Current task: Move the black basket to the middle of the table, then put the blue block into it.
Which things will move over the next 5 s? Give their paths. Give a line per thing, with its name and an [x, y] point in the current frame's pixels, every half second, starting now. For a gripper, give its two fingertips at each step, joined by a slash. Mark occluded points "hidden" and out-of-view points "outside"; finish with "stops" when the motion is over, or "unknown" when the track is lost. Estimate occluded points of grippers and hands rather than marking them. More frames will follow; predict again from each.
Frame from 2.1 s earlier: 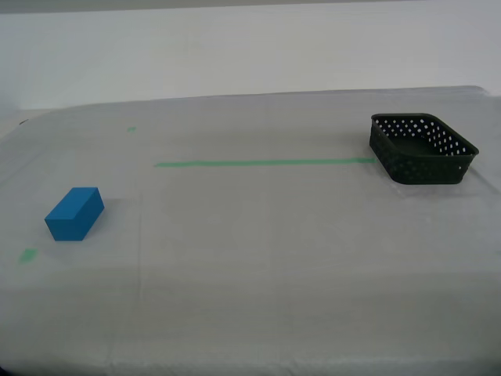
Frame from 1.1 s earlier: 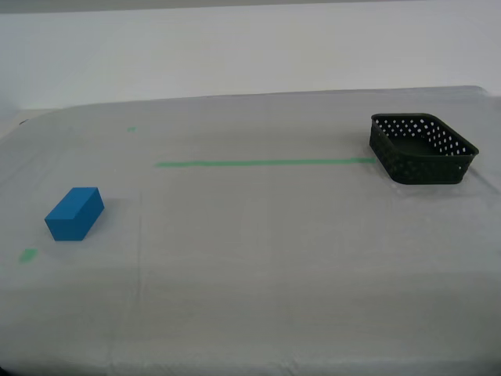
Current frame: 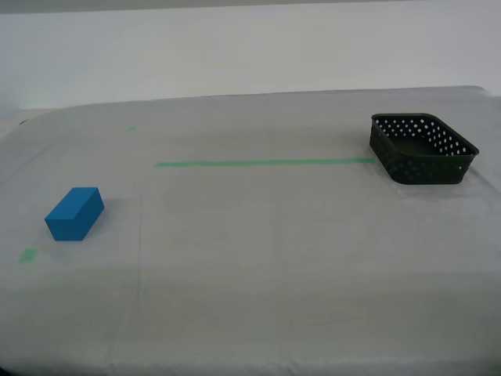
right gripper: outside outside outside outside outside outside outside [495, 14]/[499, 16] [481, 16]/[499, 18] [474, 14]/[499, 17] [461, 40]/[499, 42]

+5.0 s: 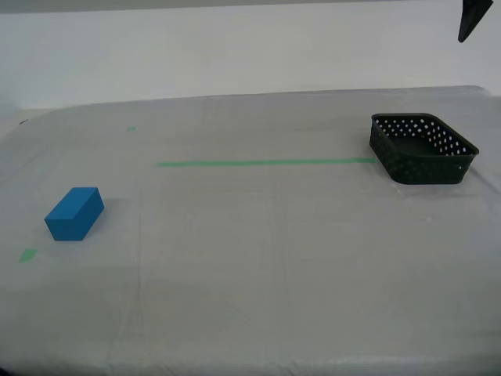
black perforated basket: [422, 149] [422, 149] [422, 149] [422, 149] [422, 149] [422, 149] [422, 149] [422, 149] [422, 149] [423, 147] [423, 137]
right gripper: [460, 42]/[499, 44] [445, 79]/[491, 80] [440, 101]/[483, 103] [434, 122]/[476, 125] [430, 140]/[470, 143] [430, 141]/[469, 144] [429, 143]/[468, 146] [437, 143]/[461, 145] [444, 143]/[455, 144] [447, 141]/[452, 142] [447, 131]/[452, 132]

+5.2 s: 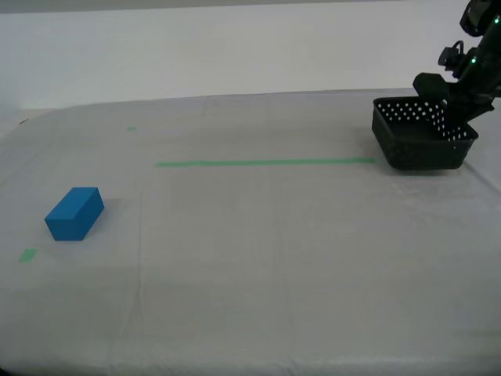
black perforated basket: [423, 133] [427, 106] [408, 97] [374, 94] [326, 95] [291, 97] [281, 97] [278, 114] [274, 135] [273, 153] [272, 155]
right gripper: [447, 127]/[452, 128] [452, 101]/[457, 102] [434, 92]/[439, 93] [400, 89]/[405, 89] [354, 90]/[358, 91] [322, 94]/[327, 95] [313, 96]/[318, 97] [310, 113]/[315, 114] [305, 131]/[310, 132] [302, 147]/[307, 148] [302, 150]/[306, 150]

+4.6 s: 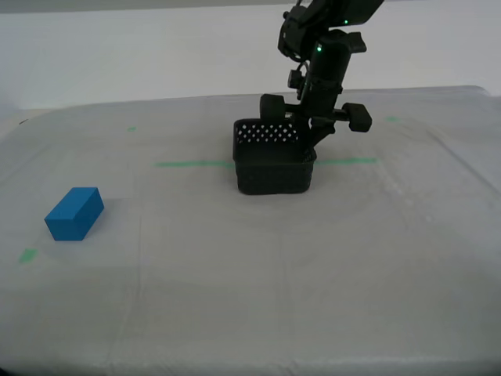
right gripper: [302, 150]/[307, 150] [302, 150]/[306, 150] [299, 146]/[309, 148] [293, 138]/[317, 140] [287, 130]/[325, 133] [308, 105]/[354, 108] [348, 67]/[398, 70] [412, 51]/[468, 54] [454, 71]/[497, 75] [466, 83]/[499, 87] [467, 83]/[499, 87]

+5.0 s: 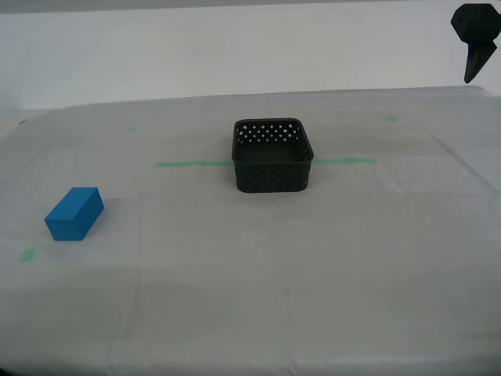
left gripper: outside outside outside outside [0, 29]/[40, 23] [0, 58]/[25, 53] [0, 53]/[7, 48] [0, 64]/[5, 60] [0, 73]/[10, 69] [0, 72]/[19, 68] [0, 72]/[26, 68]

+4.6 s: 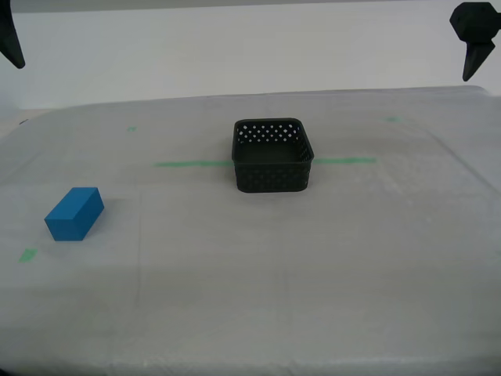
left gripper: [0, 71]/[21, 67] [0, 72]/[27, 69] [0, 74]/[33, 70] [0, 111]/[44, 107] [13, 143]/[72, 140] [31, 165]/[87, 163] [39, 190]/[95, 187] [42, 205]/[98, 201] [46, 212]/[101, 208] [51, 219]/[105, 216] [51, 221]/[106, 218]

